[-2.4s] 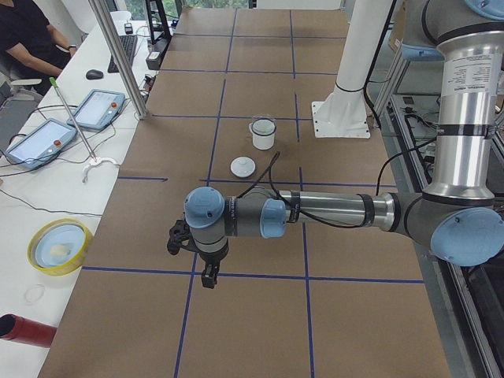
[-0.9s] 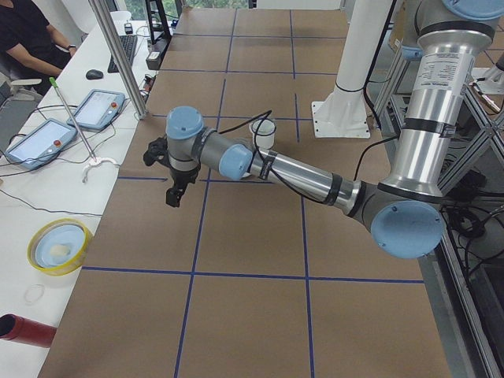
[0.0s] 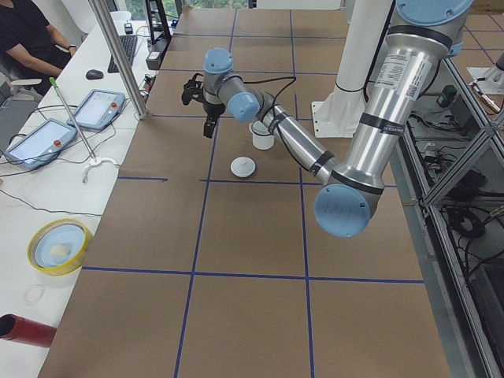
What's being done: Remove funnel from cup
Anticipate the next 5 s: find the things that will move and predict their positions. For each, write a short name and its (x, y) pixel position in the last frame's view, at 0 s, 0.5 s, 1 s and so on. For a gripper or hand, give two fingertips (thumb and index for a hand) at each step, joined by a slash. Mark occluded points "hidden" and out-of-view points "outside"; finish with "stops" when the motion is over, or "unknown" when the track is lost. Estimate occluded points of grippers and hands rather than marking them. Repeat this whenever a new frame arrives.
clear funnel: (263, 124) (263, 124) (263, 124) (263, 124) (263, 124) (264, 124) (266, 123) (259, 120) (241, 116) (224, 111) (207, 122)
robot's left gripper: (209, 138)/(217, 119) (234, 121)/(236, 105) (253, 118)/(252, 104) (259, 122)/(257, 108) (260, 125)/(259, 112) (261, 123)/(260, 115) (263, 117)/(262, 116) (264, 107)/(264, 106) (249, 93)/(248, 91) (223, 94)/(222, 93) (197, 113)/(196, 111)

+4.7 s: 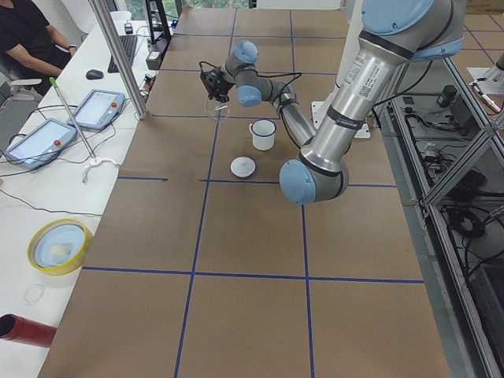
clear funnel: (217, 109) (201, 129) (194, 141) (191, 147) (192, 150) stops
robot's left gripper: (211, 99)/(211, 98) (194, 120)/(193, 118) (187, 135)/(186, 134) (185, 141)/(184, 139) (189, 146)/(183, 137) (198, 146)/(188, 129) (219, 147)/(211, 130) (236, 149)/(233, 134) (240, 164)/(240, 149) (241, 171)/(241, 156) (241, 170)/(241, 156)

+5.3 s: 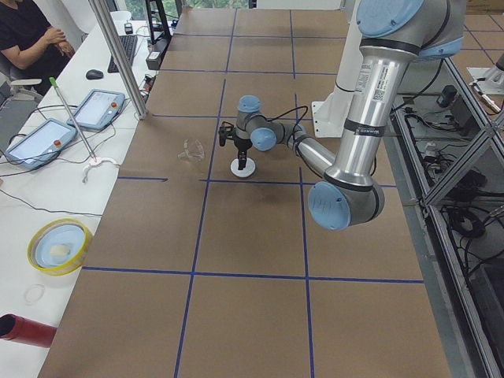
white round lid: (243, 167) (243, 167) (244, 166) (244, 158) (245, 144) (253, 136) (261, 128) (265, 124) stops
robot's left gripper: (241, 170)/(241, 157) (241, 167)/(241, 159) (241, 166)/(241, 160) (242, 159)/(242, 154) (241, 137)/(240, 132) (253, 119)/(252, 114) (264, 121)/(262, 116) stops

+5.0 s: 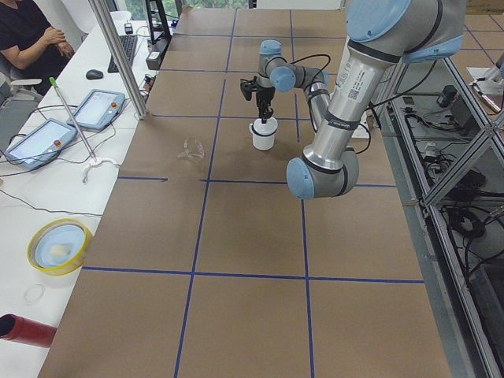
human hand on the left: (59, 30)/(65, 35) (59, 30)/(65, 35) (61, 32)/(67, 37) (66, 37)/(71, 42) (71, 43)/(76, 47) (75, 44)/(79, 48) stops
robot's left gripper: (264, 123)/(262, 119) (264, 124)/(262, 119) (264, 123)/(261, 118) (266, 125)/(259, 113) (266, 125)/(259, 113) (266, 123)/(259, 111) (244, 115)/(239, 100) (207, 123)/(210, 107) (172, 175)/(183, 157) (160, 247)/(177, 224) (201, 287)/(212, 258)

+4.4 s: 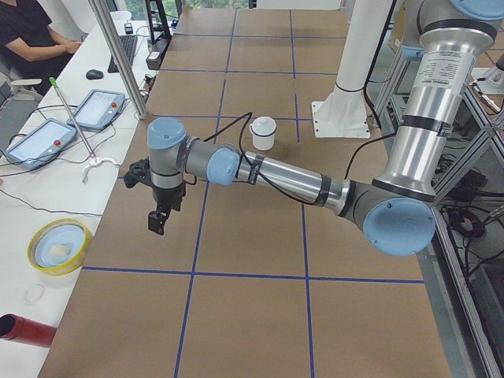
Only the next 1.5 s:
robot's left gripper: (161, 233)/(177, 211) (193, 283)/(205, 254) (209, 290)/(219, 260) (210, 289)/(219, 260)

